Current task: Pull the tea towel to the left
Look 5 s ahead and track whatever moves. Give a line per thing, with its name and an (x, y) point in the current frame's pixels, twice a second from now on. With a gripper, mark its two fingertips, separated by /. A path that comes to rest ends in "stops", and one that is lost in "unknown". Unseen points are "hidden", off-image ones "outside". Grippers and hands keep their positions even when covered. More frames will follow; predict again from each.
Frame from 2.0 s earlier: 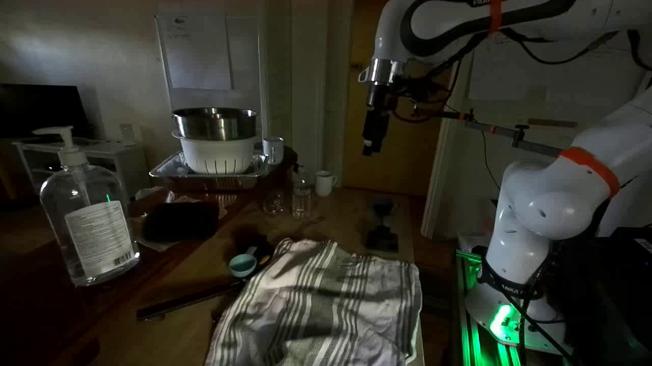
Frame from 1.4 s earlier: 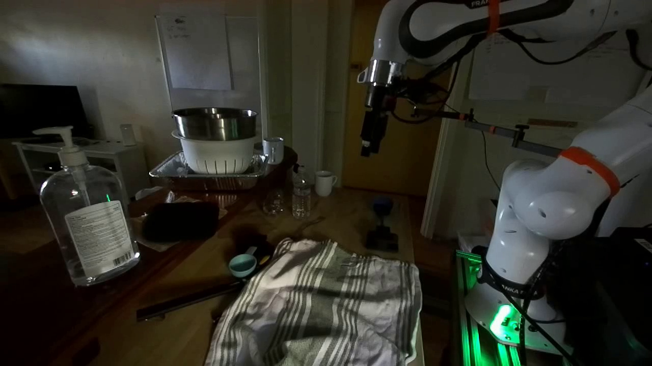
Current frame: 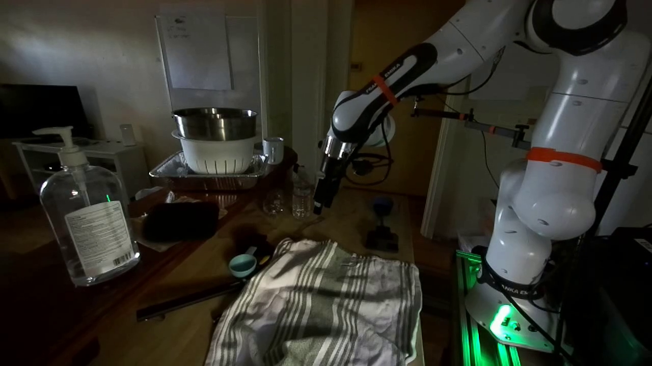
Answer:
striped tea towel: (320, 313) (320, 313) (320, 313) (320, 313) (320, 313) (320, 313) (319, 310) (317, 304) (314, 295) stops
gripper: (327, 207)/(318, 214) (316, 217)/(307, 223) (312, 232)/(302, 239) (310, 234)/(299, 241) (302, 243)/(294, 248) (301, 247)/(296, 250) (299, 239)/(298, 239) (301, 227)/(300, 228) (312, 195)/(311, 195) (321, 182)/(320, 183) (326, 195)/(326, 196)

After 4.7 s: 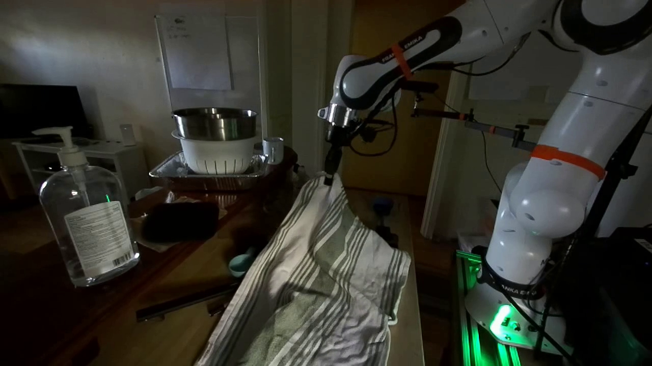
striped tea towel: (312, 288) (311, 296) (305, 312) (301, 325) stops
gripper: (329, 184)/(328, 184) (314, 216)/(314, 217) (245, 286)/(243, 289) (210, 354)/(207, 358) outside (284, 266)/(262, 297) (327, 235)/(308, 261) (344, 257)/(322, 277) (349, 267)/(325, 279) (356, 263)/(331, 275) (349, 273)/(331, 280)

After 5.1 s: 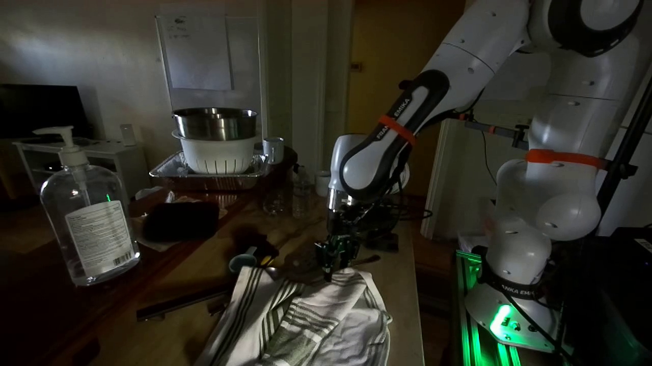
striped tea towel: (300, 328) (299, 330) (297, 333) (295, 336) stops
gripper: (343, 275)/(328, 280) (326, 284)/(325, 285) (331, 306)/(331, 308) (335, 337)/(336, 339) outside outside outside outside (294, 348)/outside (303, 320)/outside (322, 352)/outside

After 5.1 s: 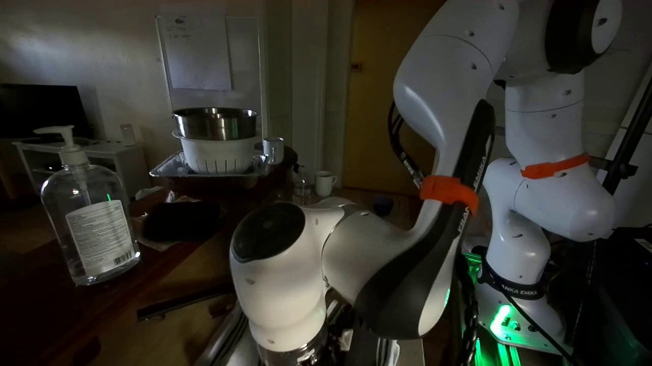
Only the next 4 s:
gripper: (316, 364)/outside (288, 362)/outside (296, 348)/outside (288, 345)/outside (282, 361)/(281, 364) outside outside outside (268, 312)/(242, 354)

